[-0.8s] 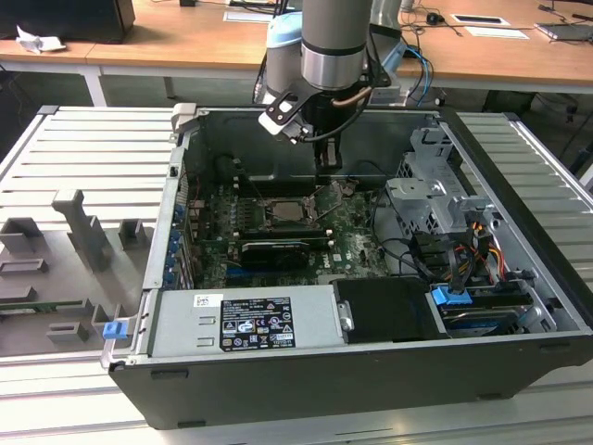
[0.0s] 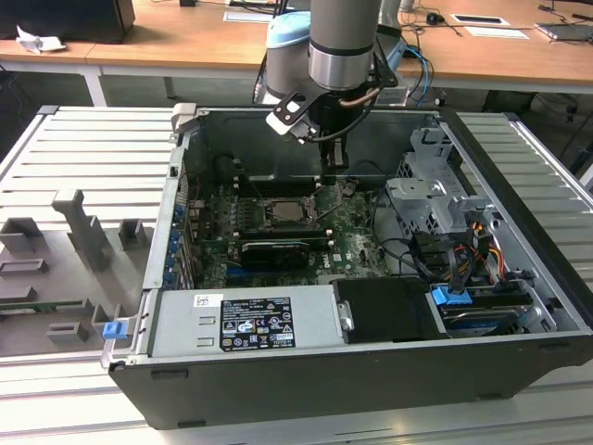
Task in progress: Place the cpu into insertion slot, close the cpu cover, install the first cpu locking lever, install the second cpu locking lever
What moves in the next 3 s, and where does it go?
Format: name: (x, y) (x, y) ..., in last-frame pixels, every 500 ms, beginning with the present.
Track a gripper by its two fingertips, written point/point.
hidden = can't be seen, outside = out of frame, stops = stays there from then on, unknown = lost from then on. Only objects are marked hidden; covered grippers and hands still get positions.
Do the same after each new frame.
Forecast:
gripper: (327, 186)/(327, 186) (331, 186)/(331, 186) (334, 186)/(334, 186) (336, 186)/(336, 186) (337, 186)/(337, 186) stops

